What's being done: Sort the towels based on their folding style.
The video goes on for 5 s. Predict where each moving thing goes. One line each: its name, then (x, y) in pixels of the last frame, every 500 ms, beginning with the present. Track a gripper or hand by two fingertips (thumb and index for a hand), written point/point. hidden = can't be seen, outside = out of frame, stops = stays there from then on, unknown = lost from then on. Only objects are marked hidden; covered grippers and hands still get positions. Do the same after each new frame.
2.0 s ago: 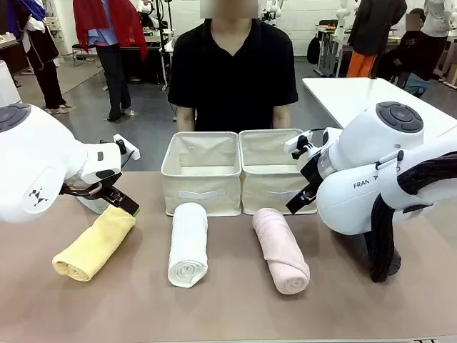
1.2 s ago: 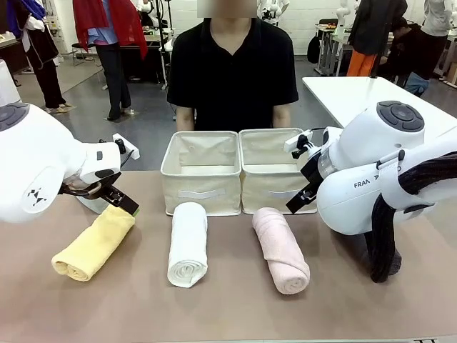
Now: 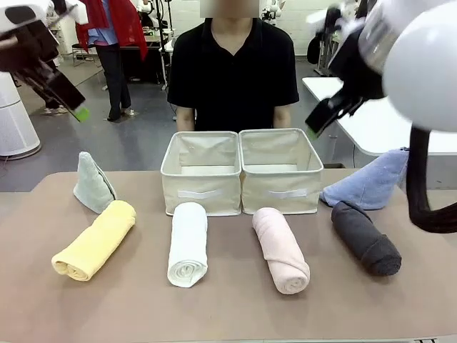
robot's left gripper: (86, 121)/(55, 102) (84, 116)/(53, 96) (64, 116)/(38, 97) outside (3, 119)/outside outside outside stops
robot's right gripper: (344, 117)/(310, 138) (348, 107)/(312, 129) (363, 111)/(328, 125) (413, 107)/(391, 102) (407, 108)/(384, 106) (435, 98)/(444, 104) (455, 95)/outside stops

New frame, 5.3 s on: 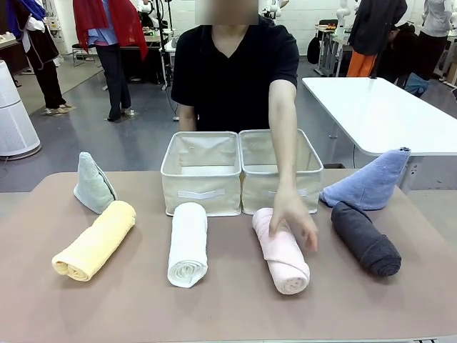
pink rolled towel: (281, 250) (279, 206) (278, 161) (275, 130) (273, 147) (272, 160) stops
hand on the right: (271, 237)/(313, 250) (269, 193)/(303, 214) (266, 149)/(293, 179) (270, 119)/(277, 142) (268, 138)/(264, 158) (264, 154)/(257, 169) (291, 101)/(296, 109) outside outside outside outside
robot's left gripper: outside (40, 106)/(34, 104) (70, 125)/(46, 125) (68, 125)/(45, 124) (88, 130)/(58, 133) (106, 139)/(72, 141) (100, 152)/(63, 151) (100, 163)/(64, 163) (97, 172)/(81, 173) (91, 168)/(88, 169) (91, 170)/(86, 170)

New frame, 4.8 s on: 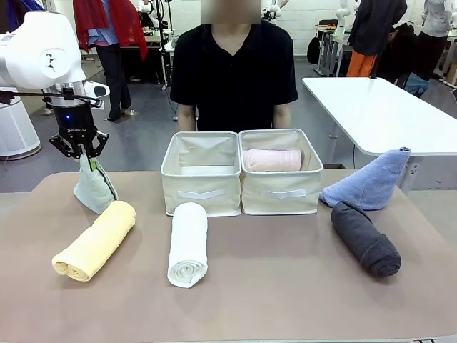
yellow rolled towel: (96, 241) (96, 241) (96, 241) (96, 241) (96, 241) (96, 230) (160, 132) (222, 124) (279, 142) (278, 158) (277, 168)
mint green triangular towel: (94, 186) (92, 183) (31, 153) (11, 143) hidden hidden hidden hidden (39, 121) (75, 114) (117, 112)
hand on the left: outside outside (195, 106)/(192, 116) (148, 157)/(134, 171) (122, 222)/(85, 227) (118, 223)/(76, 223) (167, 135)/(148, 152) (226, 124)/(220, 140) (283, 135)/(286, 146) (280, 150)/(285, 162) (282, 159)/(284, 173)
robot's left gripper: (92, 170)/(86, 170) (88, 169)/(83, 169) (7, 112)/(0, 111) outside outside outside outside outside outside (8, 73)/(6, 71) (97, 67)/(99, 65)

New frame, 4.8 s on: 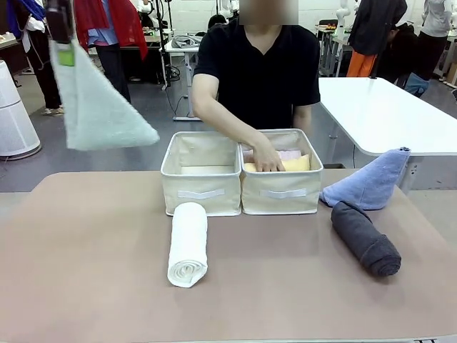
mint green triangular towel: (96, 109) (149, 116) (179, 111) (197, 125) (193, 154) (192, 170) (191, 179) stops
hand on the left: (278, 159)/(284, 172) (288, 159)/(283, 173) (284, 162)/(271, 176) (281, 130)/(278, 141) outside outside outside outside outside outside outside
hand on the right: outside outside outside outside outside outside outside outside outside (256, 127)/(257, 134) (305, 163)/(317, 170)
robot's left gripper: (68, 65)/(69, 63) (130, 78)/(133, 76) (158, 77)/(160, 75) (176, 94)/(179, 92) (177, 121)/(180, 119) (172, 151)/(175, 149) (175, 160)/(177, 157) (174, 164)/(178, 160) (170, 167)/(179, 157) (168, 167)/(179, 154) (165, 152)/(176, 139)

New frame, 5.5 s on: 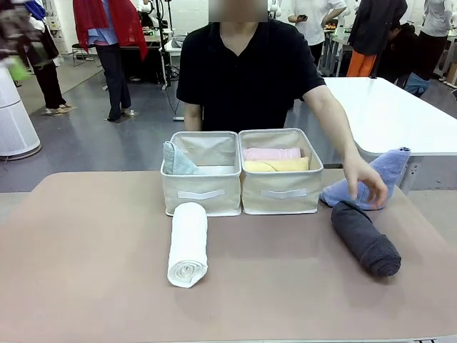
dark gray rolled towel: (366, 239) (366, 239) (372, 223) (333, 141) (272, 136) (270, 150) (268, 161) hidden hidden hidden hidden
hand on the right: (353, 199)/(377, 207) (342, 235)/(384, 234) (349, 217)/(391, 215) (322, 141)/(341, 161) (277, 122)/(266, 135) (276, 137)/(265, 151) (274, 151)/(265, 166) (267, 160)/(265, 175) (261, 170)/(265, 183) (258, 172)/(264, 185) (274, 173)/(279, 186)
robot's left gripper: (31, 81)/(50, 67) outside outside outside outside outside outside stops
robot's right gripper: outside outside outside outside outside outside outside (438, 93)/(440, 93) (428, 109)/(433, 116) (423, 109)/(429, 116) (417, 107)/(424, 116)

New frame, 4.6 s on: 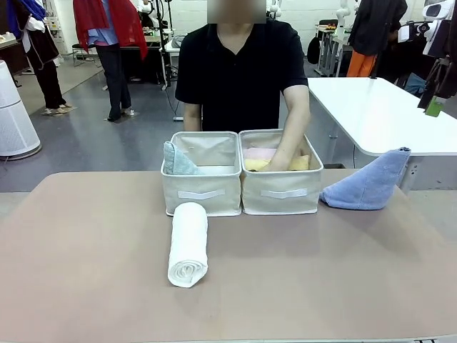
blue triangular towel: (369, 184) (369, 184) (369, 184) (369, 184) (369, 184) (369, 184) (369, 184) (369, 184) (369, 184) (369, 183) (378, 180)
hand on the right: (258, 171)/(264, 185) (278, 173)/(283, 186) (280, 173)/(286, 186) (266, 172)/(273, 186) (265, 171)/(272, 185) outside outside outside outside outside outside
robot's right gripper: (423, 109)/(430, 116) (413, 109)/(420, 119) (396, 123)/(402, 135) (396, 126)/(402, 136) (400, 130)/(408, 143) (396, 141)/(405, 155) (389, 150)/(397, 164) (387, 154)/(396, 167) (389, 159)/(395, 168) (392, 165)/(394, 167) (400, 159)/(402, 162)

